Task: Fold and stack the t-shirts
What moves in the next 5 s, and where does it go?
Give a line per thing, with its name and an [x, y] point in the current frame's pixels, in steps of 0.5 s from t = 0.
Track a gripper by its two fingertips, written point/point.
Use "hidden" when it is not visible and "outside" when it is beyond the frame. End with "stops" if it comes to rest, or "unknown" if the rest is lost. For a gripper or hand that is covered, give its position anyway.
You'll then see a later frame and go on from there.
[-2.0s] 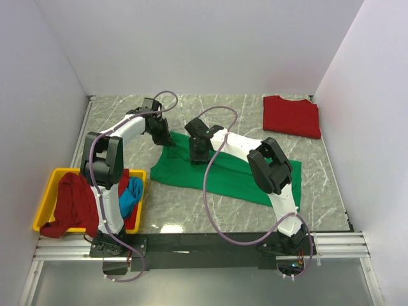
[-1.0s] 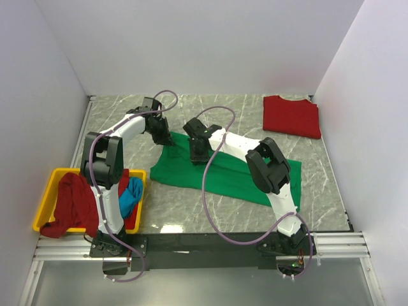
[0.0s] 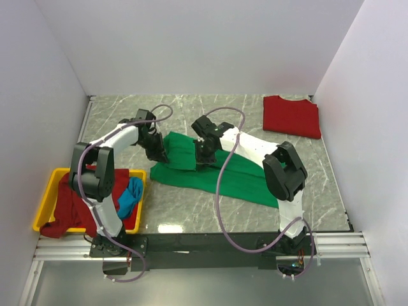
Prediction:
green t-shirt: [224, 173] [224, 173] [224, 173] [224, 173] [224, 173] [223, 171] [219, 173] [218, 173] [218, 173] [218, 172] [217, 170]
robot's left gripper: [169, 162]/[169, 162] [168, 171]/[168, 171] [161, 173]/[171, 169] [167, 142]/[176, 137] [172, 151]/[181, 145] [170, 146]/[178, 140] [172, 131]/[180, 125] [166, 119]/[175, 113] [168, 154]/[178, 147] [171, 145]/[180, 139] [185, 127]/[194, 124]
robot's right gripper: [198, 169]/[198, 169] [201, 180]/[201, 180] [197, 180]/[205, 180] [213, 163]/[223, 165] [238, 162]/[247, 166] [237, 165]/[246, 169] [227, 171]/[236, 175] [229, 170]/[239, 173] [232, 179]/[242, 181] [228, 180]/[237, 182] [216, 183]/[226, 185]

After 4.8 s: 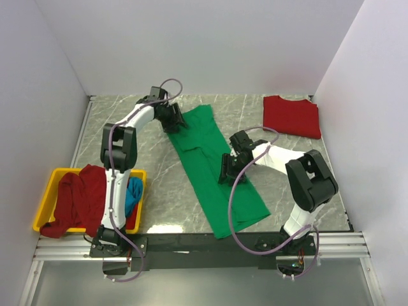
green t-shirt: [217, 171] [216, 170] [216, 170] [215, 168] [214, 164] [212, 159] stops
robot's left gripper: [178, 132]/[187, 128] [188, 128]/[197, 124] [189, 132]/[198, 127] [191, 135]/[200, 130] [194, 126]/[202, 121] [195, 122]/[203, 117] [191, 118]/[202, 115] [166, 176]/[179, 173] [164, 178]/[177, 176] [170, 189]/[183, 187] [178, 209]/[190, 207]
robot's right gripper: [219, 183]/[228, 185] [218, 181]/[228, 182] [220, 188]/[230, 189] [213, 188]/[223, 189] [207, 181]/[216, 183] [207, 175]/[216, 177] [221, 186]/[231, 187] [234, 205]/[244, 206] [236, 212]/[241, 213] [237, 213]/[237, 213] [237, 213]/[237, 213]

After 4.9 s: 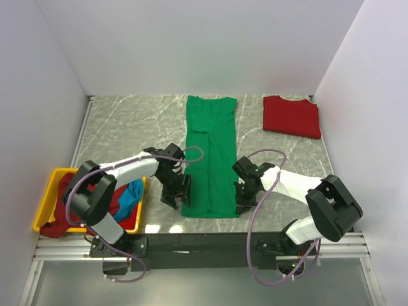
green t-shirt: [212, 158] [212, 158] [212, 158] [212, 159] [213, 156] [213, 149] [211, 142] [209, 136] [208, 133] stops
robot's left gripper: [177, 208]/[189, 206] [179, 212]/[189, 210] [182, 213]/[189, 212] [187, 215]/[187, 215] [191, 203]/[191, 203] [192, 186]/[192, 186] [188, 169]/[188, 169] [184, 145]/[184, 145] [184, 138]/[184, 138] [186, 135]/[186, 135] [171, 137]/[184, 132]
robot's right gripper: [237, 213]/[237, 213] [237, 213]/[237, 213] [238, 214]/[238, 214] [239, 215]/[239, 215] [241, 211]/[241, 211] [241, 190]/[241, 190] [233, 169]/[233, 169] [231, 150]/[231, 150] [230, 143]/[230, 143] [232, 142]/[232, 142] [223, 128]/[233, 131]

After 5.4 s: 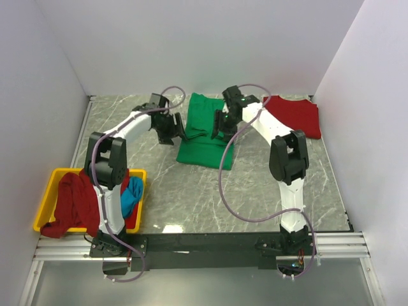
robot's left gripper: [175, 144]/[187, 139] [185, 157]/[197, 153] [184, 158]/[197, 155] [183, 158]/[196, 155] [175, 162]/[189, 158] [169, 169]/[182, 165] [166, 166]/[178, 162] [168, 164]/[179, 159] [172, 164]/[179, 160] [178, 162]/[178, 162] [176, 158]/[176, 158]
robot's right gripper: [212, 139]/[222, 141] [206, 148]/[215, 149] [211, 141]/[220, 143] [215, 121]/[224, 125] [225, 143]/[235, 147] [224, 165]/[233, 168] [224, 169]/[230, 171] [223, 171]/[226, 173] [224, 172]/[224, 172] [224, 172]/[224, 172] [227, 169]/[227, 169]

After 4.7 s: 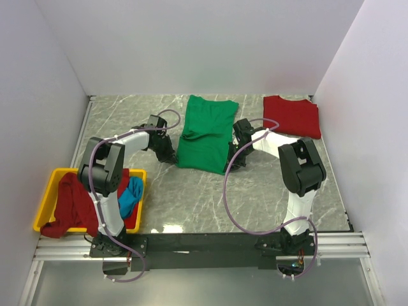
green t-shirt: [207, 135] [206, 135] [206, 144] [207, 158] [208, 163] [208, 164] [208, 163] [208, 161] [209, 159] stops
robot's left gripper: [177, 162]/[177, 162] [174, 155]/[174, 155] [174, 161]/[174, 161] [172, 172]/[172, 172] [175, 173]/[175, 173] [176, 161]/[176, 161] [177, 147]/[177, 147] [180, 144]/[180, 144] [168, 135]/[181, 127] [171, 149]/[184, 142] [177, 155]/[188, 149]
robot's right gripper: [225, 172]/[225, 172] [230, 162]/[230, 162] [233, 167]/[233, 167] [240, 177]/[240, 177] [239, 174]/[239, 174] [237, 160]/[237, 160] [234, 149]/[234, 149] [234, 148]/[234, 148] [226, 126]/[241, 133] [228, 148]/[242, 154] [227, 149]/[241, 153]

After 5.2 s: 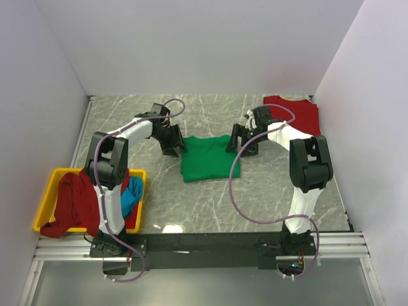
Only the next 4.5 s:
green t-shirt: [210, 158] [210, 159] [210, 158] [218, 150] [246, 125] [267, 115] [277, 111] [282, 109] [287, 107] [288, 106]
robot's left gripper: [178, 155]/[187, 151] [184, 158]/[184, 158] [184, 159]/[185, 158] [178, 154]/[192, 147] [172, 151]/[187, 143] [169, 160]/[184, 152] [167, 165]/[182, 157] stops
robot's right gripper: [227, 150]/[240, 155] [223, 152]/[234, 156] [220, 156]/[223, 157] [231, 145]/[231, 145] [257, 118]/[258, 118] [276, 105]/[277, 105] [285, 99]/[286, 99] [290, 96]/[291, 96] [301, 96]/[302, 96] [299, 97]/[299, 97]

